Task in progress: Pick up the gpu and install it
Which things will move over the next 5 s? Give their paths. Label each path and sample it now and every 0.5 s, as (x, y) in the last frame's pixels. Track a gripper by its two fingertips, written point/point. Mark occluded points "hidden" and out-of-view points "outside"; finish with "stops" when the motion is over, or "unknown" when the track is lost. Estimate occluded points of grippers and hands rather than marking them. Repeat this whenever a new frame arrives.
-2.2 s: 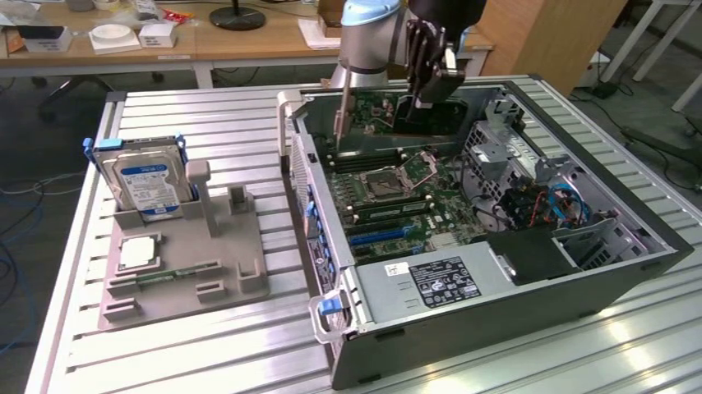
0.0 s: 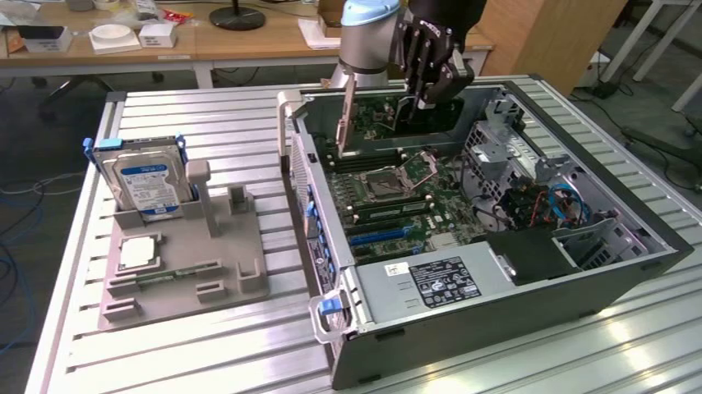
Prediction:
graphics card: (400, 117) (402, 118) (403, 119) (404, 120) (404, 120) (403, 124) (402, 128) (402, 134) (401, 140) (399, 145) (398, 149)
gripper: (409, 115)/(414, 123) (411, 116)/(416, 124) (413, 118)/(419, 126) (413, 119)/(419, 127) (413, 119)/(419, 127) (412, 122)/(418, 130) (411, 128)/(416, 135) (410, 133)/(415, 141) (408, 138)/(413, 146) (407, 143)/(412, 151) (406, 146)/(410, 154)

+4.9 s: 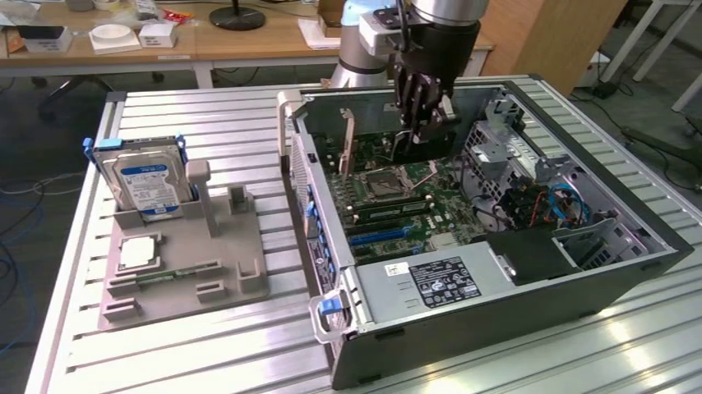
graphics card: (398, 149) (398, 149) (398, 149) (398, 149) (398, 152) (397, 155) (397, 160) (397, 165) (397, 169) (396, 172) (395, 176)
gripper: (406, 146)/(410, 154) (406, 146)/(410, 154) (406, 146)/(410, 154) (406, 146)/(410, 154) (405, 149)/(410, 157) (404, 154)/(409, 162) (405, 158)/(409, 166) (404, 162)/(409, 170) (403, 167)/(407, 175) (403, 169)/(407, 178) (401, 172)/(405, 180)

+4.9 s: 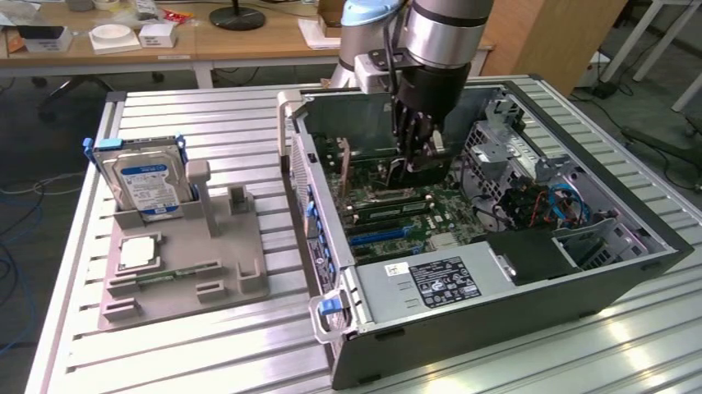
graphics card: (395, 175) (395, 179) (396, 182) (396, 186) (395, 190) (395, 194) (394, 198) (393, 201) (390, 203) stops
gripper: (401, 172)/(405, 180) (401, 175)/(405, 183) (403, 180)/(407, 188) (402, 184)/(406, 193) (402, 189)/(406, 197) (401, 192)/(405, 201) (399, 196)/(403, 204) (398, 199)/(402, 208) (396, 202)/(400, 210) stops

